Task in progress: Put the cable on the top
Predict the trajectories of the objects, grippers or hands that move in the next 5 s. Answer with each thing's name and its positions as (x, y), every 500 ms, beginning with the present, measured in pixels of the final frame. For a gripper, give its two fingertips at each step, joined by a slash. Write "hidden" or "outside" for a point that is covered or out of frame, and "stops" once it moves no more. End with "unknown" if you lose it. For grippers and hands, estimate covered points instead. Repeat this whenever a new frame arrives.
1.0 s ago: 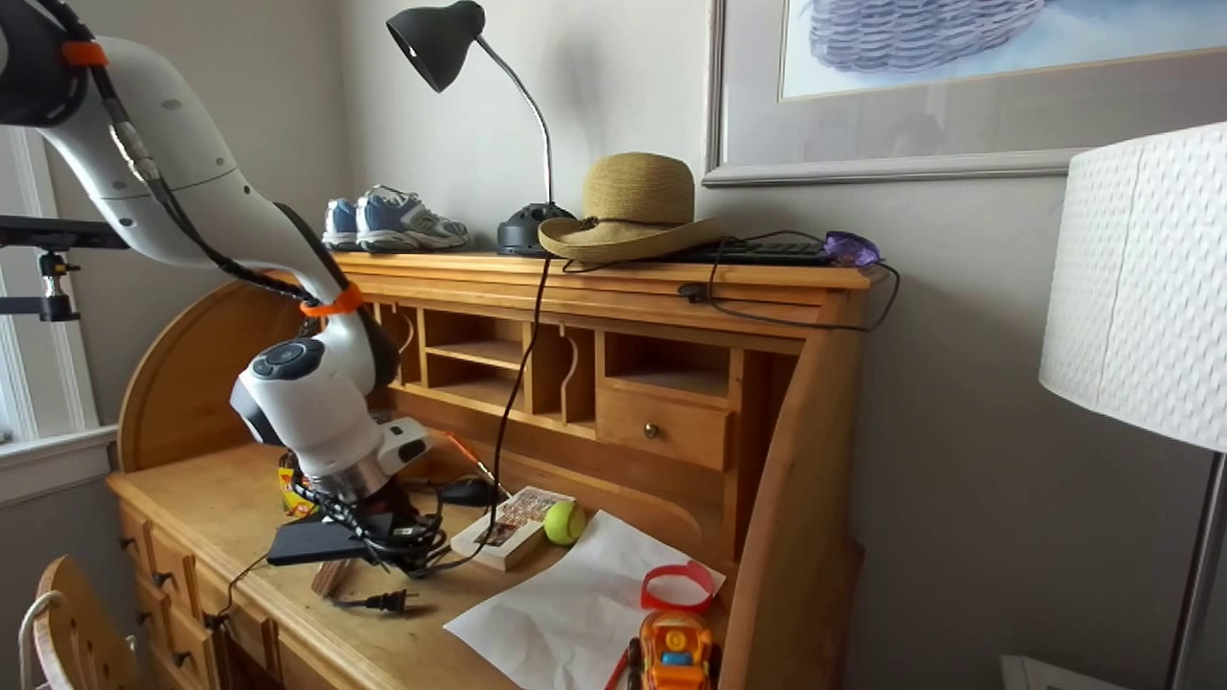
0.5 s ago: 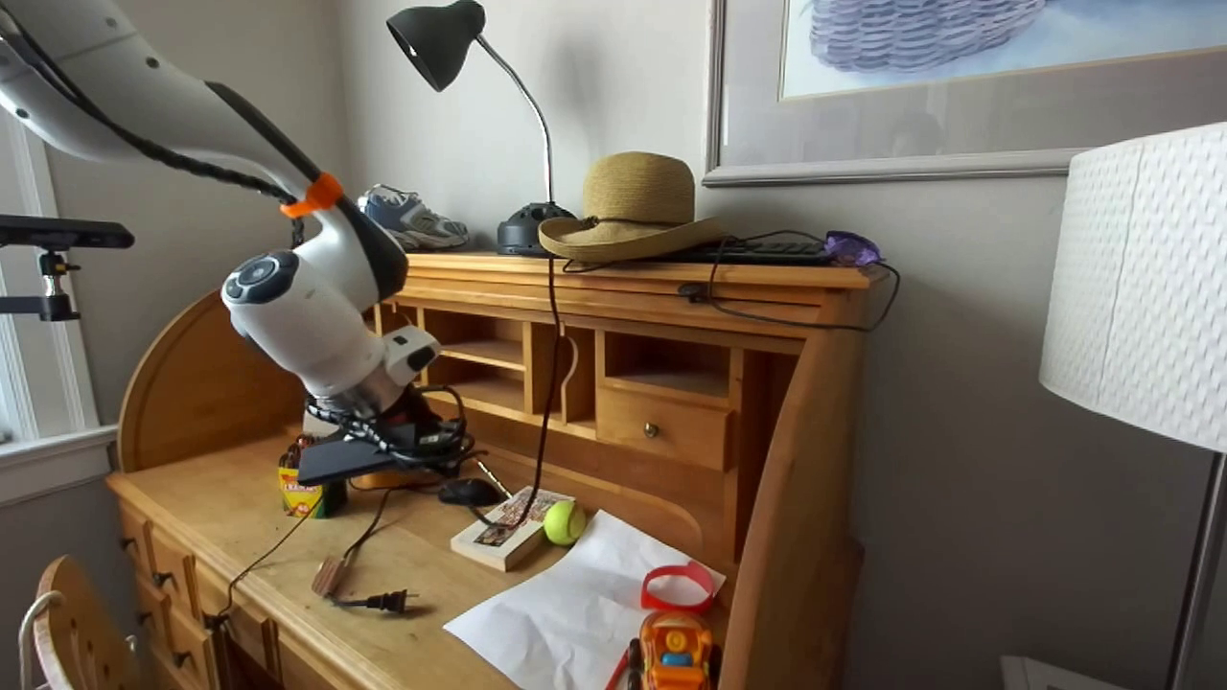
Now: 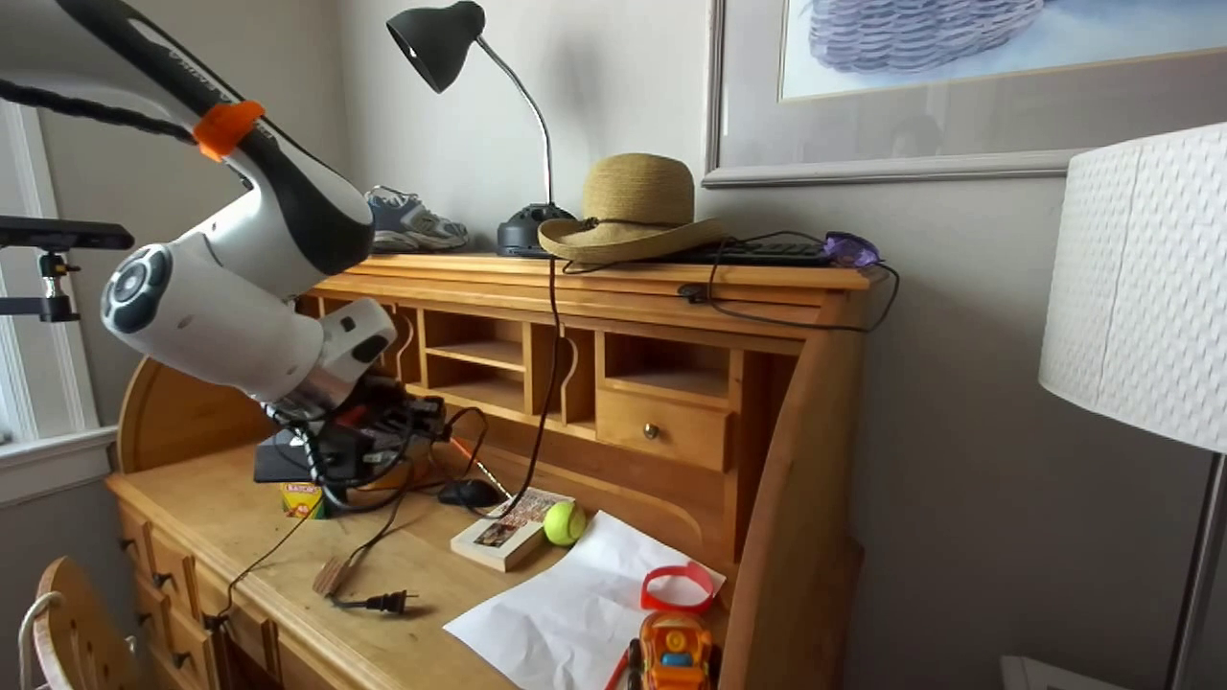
black power cable with plug and white tag: (460, 470) (449, 462) (442, 454) (434, 427) (427, 409) (404, 361) (380, 308) (361, 257) (421, 229) (476, 236) (511, 256)
gripper: (446, 436)/(442, 437) (413, 467)/(408, 466) (377, 443)/(371, 443) (385, 362)/(382, 362) (377, 247)/(375, 248) (368, 220)/(367, 222) (371, 148)/(370, 150) outside outside outside outside

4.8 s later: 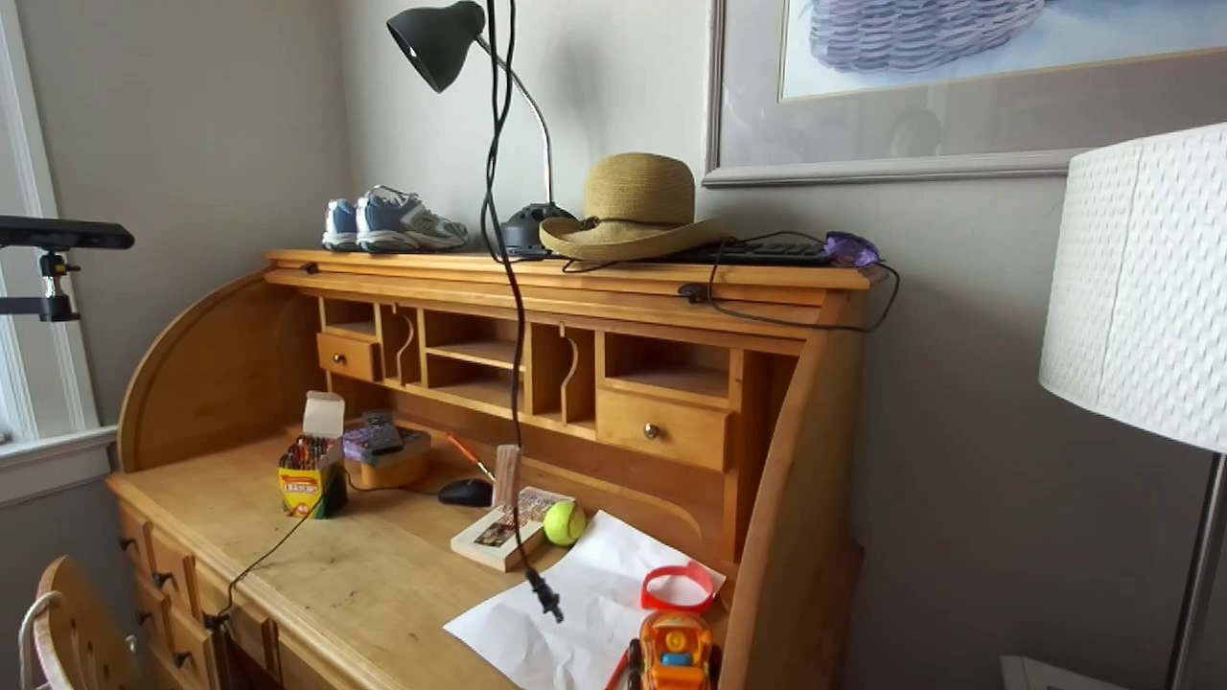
black power cable with plug and white tag: (506, 264) (514, 243) (470, 206) (514, 200) (518, 207) (522, 214) (524, 219) (524, 239) (526, 270) (506, 318) (470, 385)
gripper: outside outside outside outside (557, 6)/(554, 4) outside outside (626, 21)/(623, 17) (640, 93)/(638, 89) (658, 87)/(654, 64) outside

